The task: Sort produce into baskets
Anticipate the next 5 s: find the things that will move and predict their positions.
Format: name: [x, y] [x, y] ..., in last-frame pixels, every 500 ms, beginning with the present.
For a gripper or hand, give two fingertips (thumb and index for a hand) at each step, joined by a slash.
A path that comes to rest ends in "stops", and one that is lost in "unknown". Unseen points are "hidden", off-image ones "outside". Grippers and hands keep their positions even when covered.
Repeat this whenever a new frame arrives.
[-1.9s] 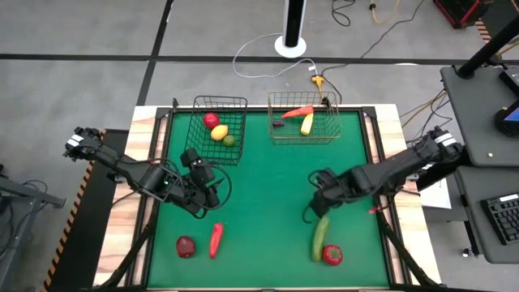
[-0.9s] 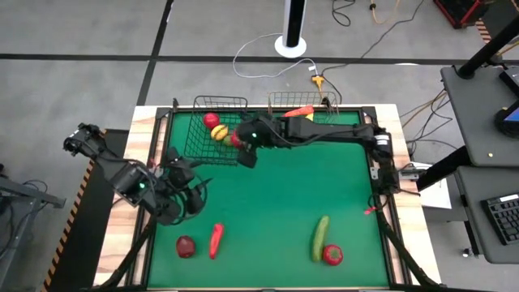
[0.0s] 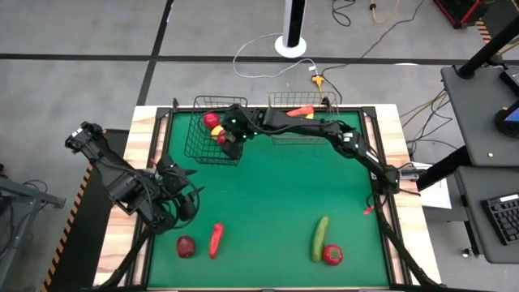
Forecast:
red pomegranate: [223, 139] [226, 152] [217, 150] stops
red chili pepper: [216, 240] [216, 240] [216, 240] [216, 240] [216, 240] hidden hidden hidden hidden [229, 212] [235, 195]
robot's left gripper: [198, 173]/[204, 187] [197, 173]/[204, 187] [197, 175]/[204, 189] [198, 187]/[205, 200] [207, 212]/[216, 222] [209, 219]/[220, 230] [213, 226]/[224, 237] [214, 227]/[225, 238] [220, 229]/[225, 235] [231, 204]/[235, 211] [240, 186]/[244, 194]
robot's right gripper: [223, 145]/[229, 132] [223, 148]/[231, 133] [228, 148]/[234, 131] [258, 175]/[260, 154] [273, 184]/[276, 163] [274, 186]/[276, 164] [274, 186]/[276, 164] [274, 186]/[276, 164] [275, 186]/[277, 165] [274, 198]/[274, 176] [255, 205]/[255, 182]

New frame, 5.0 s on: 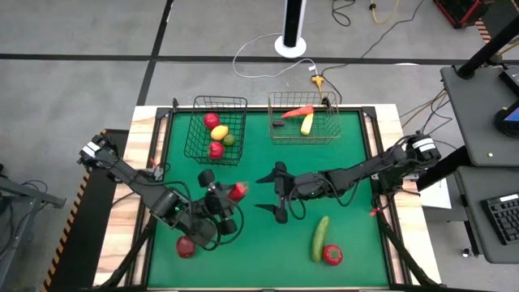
red chili pepper: [235, 195] [246, 200] [246, 201] [246, 201] [246, 202] [247, 202] [265, 168] [296, 124] [312, 120] [315, 127] [314, 136]
robot's left gripper: [240, 186]/[244, 194] [250, 195]/[252, 204] [249, 197]/[250, 207] [249, 197]/[250, 207] [249, 197]/[250, 207] [247, 191]/[250, 208] [240, 185]/[244, 203] [229, 175]/[236, 191] stops
robot's right gripper: [255, 205]/[255, 182] [255, 211]/[256, 189] [243, 218]/[242, 194] [240, 221]/[239, 197] [239, 215]/[239, 201] [240, 210]/[240, 203] [254, 186]/[255, 180] [297, 130]/[302, 126] [316, 122]/[320, 120] stops

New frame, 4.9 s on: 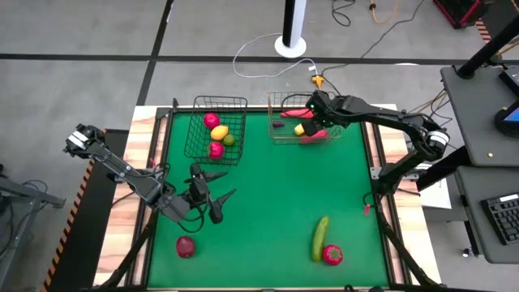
green cucumber: [319, 238] [319, 238] [319, 238] [319, 238] [319, 238] [319, 238] [319, 238] [318, 239] [315, 239] [312, 240] [301, 236]
robot's left gripper: [228, 174]/[236, 189] [230, 181]/[236, 197] [223, 198]/[225, 214] [222, 199]/[225, 215] [223, 196]/[226, 212] [223, 196]/[226, 212] [223, 194]/[227, 210] [226, 197]/[230, 213] stops
robot's right gripper: [316, 122]/[323, 119] [310, 122]/[317, 118] [300, 147]/[305, 140] [305, 193]/[307, 185] [324, 217]/[321, 208] [327, 232]/[322, 224] [330, 236]/[321, 223] [330, 235]/[318, 222] [326, 234]/[314, 222] [321, 232]/[313, 224] [317, 229]/[313, 222]

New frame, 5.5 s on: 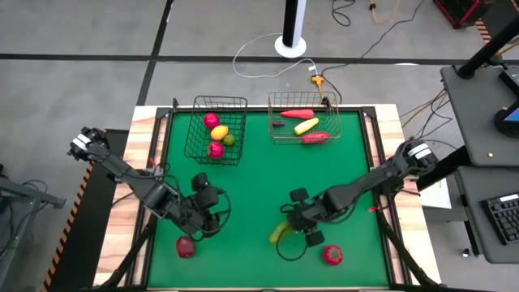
green cucumber: [285, 229] [269, 205] [268, 180] [281, 150] [293, 120] [300, 110] [301, 116] [299, 117] stops
hand on the right: outside outside outside outside outside outside [352, 290]/[364, 281] [346, 288]/[357, 276] stops
robot's left gripper: [227, 194]/[231, 210] [220, 181]/[227, 198] stops
robot's right gripper: [296, 226]/[294, 219] [272, 206]/[271, 197] [268, 186]/[269, 177] [267, 146]/[272, 139] [305, 114]/[309, 107] [318, 115]/[321, 109] [318, 119]/[319, 113] [312, 120]/[313, 113] [306, 119]/[307, 113] [307, 120]/[308, 114] [309, 122]/[311, 116]

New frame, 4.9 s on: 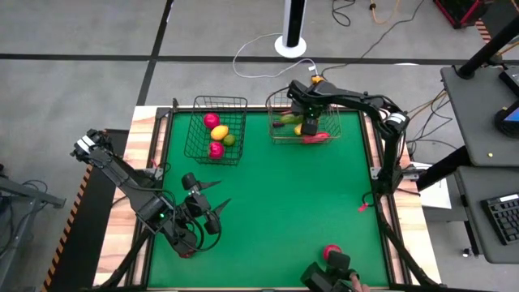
dark red apple: [186, 247] [186, 247] [186, 247] hidden [186, 247] hidden [187, 248] [193, 233] [206, 183] [212, 138] [218, 130]
robot's left gripper: [223, 182]/[231, 198] [223, 182]/[231, 198] [224, 204]/[226, 222] [190, 233]/[196, 247] [180, 244]/[184, 267] [183, 238]/[187, 260] [185, 237]/[189, 258] [186, 237]/[190, 254] [211, 176]/[218, 194] [213, 128]/[217, 146] [216, 124]/[220, 138]
robot's right gripper: [309, 122]/[311, 116] [308, 122]/[311, 112] [301, 119]/[307, 110] [289, 137]/[292, 126] [287, 147]/[289, 136] [286, 147]/[289, 136] [286, 147]/[289, 136] [288, 150]/[290, 139] [286, 155]/[288, 144] stops

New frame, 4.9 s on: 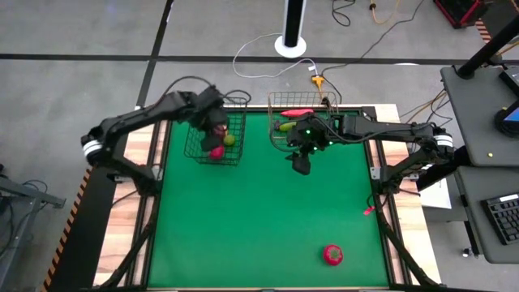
dark red apple: [217, 129] [221, 134] [223, 138] [229, 148] stops
robot's left gripper: [216, 124]/[219, 139] [221, 127]/[223, 140] [223, 126]/[225, 142] [225, 129]/[228, 144] [228, 142]/[230, 158] [235, 157]/[241, 175] [234, 160]/[240, 179] stops
robot's right gripper: [285, 159]/[287, 147] [285, 159]/[288, 148] [285, 159]/[288, 148] [285, 159]/[288, 148] [294, 177]/[295, 166] [318, 215]/[325, 206] [340, 240]/[351, 233] [332, 254]/[345, 246] [332, 260]/[349, 252] [329, 260]/[346, 252] [327, 260]/[344, 252]

